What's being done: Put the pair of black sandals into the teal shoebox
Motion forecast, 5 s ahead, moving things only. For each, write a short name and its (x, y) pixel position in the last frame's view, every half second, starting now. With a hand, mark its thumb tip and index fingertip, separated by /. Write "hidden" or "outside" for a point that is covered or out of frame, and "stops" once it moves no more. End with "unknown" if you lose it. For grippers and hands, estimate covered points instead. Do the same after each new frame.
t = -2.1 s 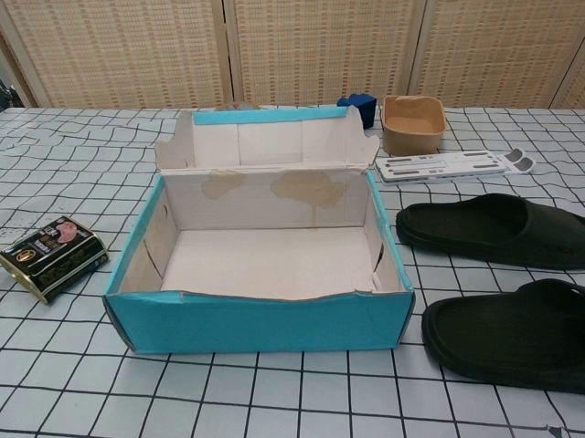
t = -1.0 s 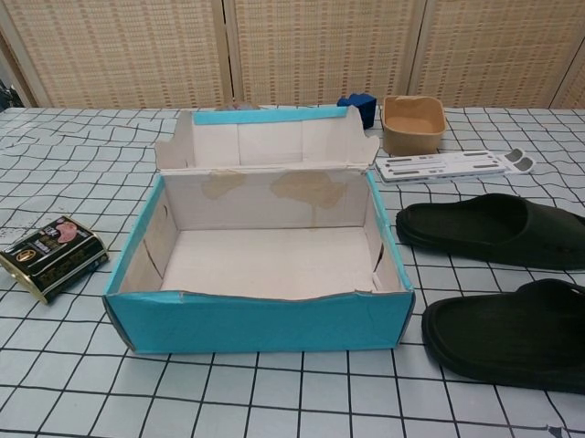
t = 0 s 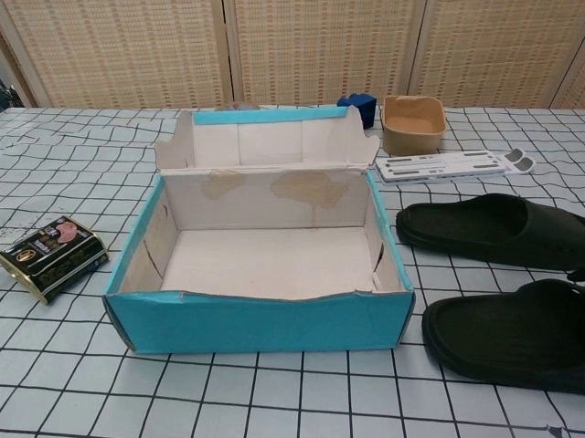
black sandal: (541, 336) (546, 318) (564, 246) (480, 212) (324, 225) (301, 263) (293, 271) (298, 276) stops
teal shoebox: (262, 239) (262, 239) (262, 239) (262, 239) (262, 239) (271, 242) (277, 241) (289, 246) stops
five-fingered robot hand: (583, 360)/(568, 276) outside outside outside (377, 249)/(335, 177) (362, 283)/(327, 221) (347, 291)/(316, 232) (367, 279)/(314, 182) (483, 234)/(425, 125) (549, 249)/(504, 156) (550, 260)/(508, 187)

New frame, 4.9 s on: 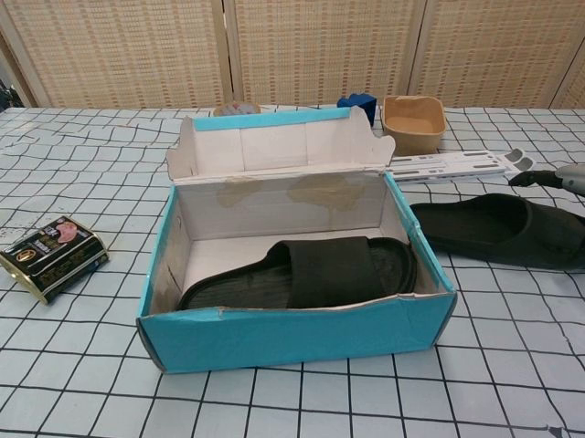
black sandal: (300, 277) (300, 277) (300, 277) (300, 277) (300, 277) (300, 277) (300, 277) (309, 285) (328, 279) (333, 277) (333, 277)
black sandal: (505, 232) (505, 233) (526, 180) (480, 97) (355, 119) (288, 175) (270, 192) (285, 210) (311, 208) stops
teal shoebox: (292, 247) (292, 247) (292, 247) (292, 247) (292, 247) (292, 247) (292, 247) (302, 248) (324, 241) (329, 239) (329, 240)
five-fingered robot hand: (553, 258)/(508, 183) (537, 267)/(509, 200) (568, 220)/(540, 146) outside (415, 172)/(379, 63) (343, 216)/(305, 125) (324, 232)/(287, 142) (341, 249)/(301, 161) (362, 248)/(322, 151) (359, 245)/(316, 132) (332, 238)/(295, 130)

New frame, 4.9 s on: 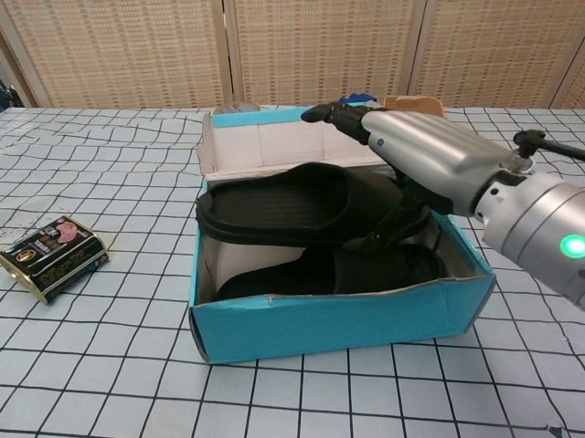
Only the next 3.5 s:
black sandal: (333, 277) (333, 277) (333, 277) (345, 283) (361, 285) (368, 284) stops
black sandal: (313, 206) (313, 206) (313, 206) (337, 228) (360, 237) (369, 235) (366, 230) (366, 230)
teal shoebox: (329, 240) (329, 240) (329, 240) (347, 238) (364, 237) (371, 236) (371, 243) (371, 243)
tan square container: (413, 126) (413, 126) (413, 126) (422, 125) (433, 124) stops
five-fingered robot hand: (346, 246)/(301, 117) (279, 205)/(271, 181) (283, 210)/(269, 199) (302, 240)/(289, 227) (320, 251)/(306, 237) (324, 246)/(310, 233) (372, 144)/(343, 148) outside

